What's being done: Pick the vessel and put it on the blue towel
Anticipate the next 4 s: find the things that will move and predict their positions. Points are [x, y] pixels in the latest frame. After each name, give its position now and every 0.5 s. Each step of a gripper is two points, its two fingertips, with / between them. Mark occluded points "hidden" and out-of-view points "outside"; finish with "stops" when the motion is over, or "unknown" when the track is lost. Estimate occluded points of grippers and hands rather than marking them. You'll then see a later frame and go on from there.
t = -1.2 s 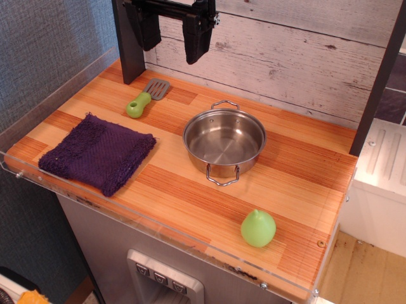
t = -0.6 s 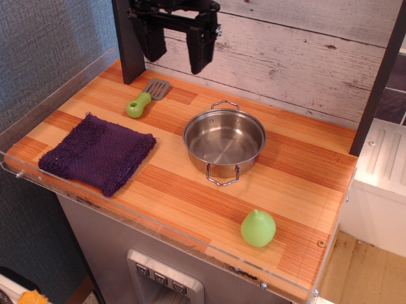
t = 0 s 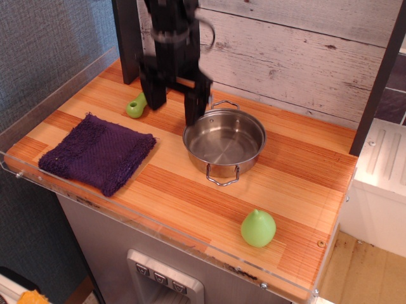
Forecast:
steel pot with two handles: [224, 143] [223, 143] [222, 155] [232, 133] [163, 121] [91, 123] [95, 134] [96, 139] [95, 140]
black robot gripper: [157, 106]/[193, 123] [167, 141]/[198, 155] [179, 148]/[193, 154] [191, 123]/[198, 126] [121, 112]/[129, 115] [51, 115]/[58, 117] [53, 120]/[68, 124] [61, 97]/[90, 104] [80, 69]/[119, 82]

